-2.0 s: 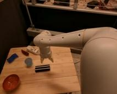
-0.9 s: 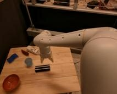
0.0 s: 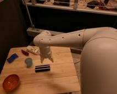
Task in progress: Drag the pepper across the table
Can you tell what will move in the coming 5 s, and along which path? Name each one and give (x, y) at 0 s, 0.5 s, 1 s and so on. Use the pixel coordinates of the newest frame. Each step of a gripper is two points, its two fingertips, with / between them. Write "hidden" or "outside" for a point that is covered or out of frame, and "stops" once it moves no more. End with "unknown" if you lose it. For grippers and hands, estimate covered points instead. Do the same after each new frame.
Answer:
robot's right gripper: (41, 62)/(53, 60) (41, 62)/(53, 60) (39, 61)/(50, 58) (35, 61)/(44, 55) (29, 60)/(37, 52) (20, 60)/(28, 52) (13, 59)/(21, 51) (13, 56)/(20, 48) (16, 53)/(23, 46) (20, 53)/(27, 47) (22, 54)/(28, 48)

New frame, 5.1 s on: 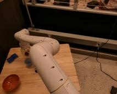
robot's right gripper: (22, 55)/(28, 49) (20, 57)/(26, 50) (20, 58)/(26, 51) (20, 57)/(26, 50) (21, 56)/(27, 50) (23, 55)/(27, 51) (23, 56)/(28, 51) (24, 55)/(28, 51) (25, 56)/(29, 51) (26, 55)/(31, 51) (28, 55)/(32, 51)

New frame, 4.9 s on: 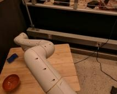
dark red pepper: hidden hidden hidden hidden hidden (40, 52) (42, 52) (43, 52) (44, 52) stops
robot's right gripper: (28, 55)/(32, 51) (30, 55)/(34, 50) (32, 55)/(36, 50) (35, 55)/(39, 50) (38, 55)/(43, 50) (40, 55)/(45, 51) (43, 55)/(47, 51) (45, 54)/(49, 50) (45, 55)/(49, 51) (46, 55)/(49, 52) (47, 54)/(50, 52)

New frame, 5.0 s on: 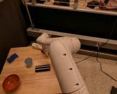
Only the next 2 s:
dark red pepper: (44, 52) (46, 52) (48, 52) (50, 52) (52, 51)
robot's right gripper: (47, 54)/(50, 52) (49, 54)/(52, 52) (51, 54)/(54, 52) (52, 54)/(55, 52) (54, 54)/(57, 52)

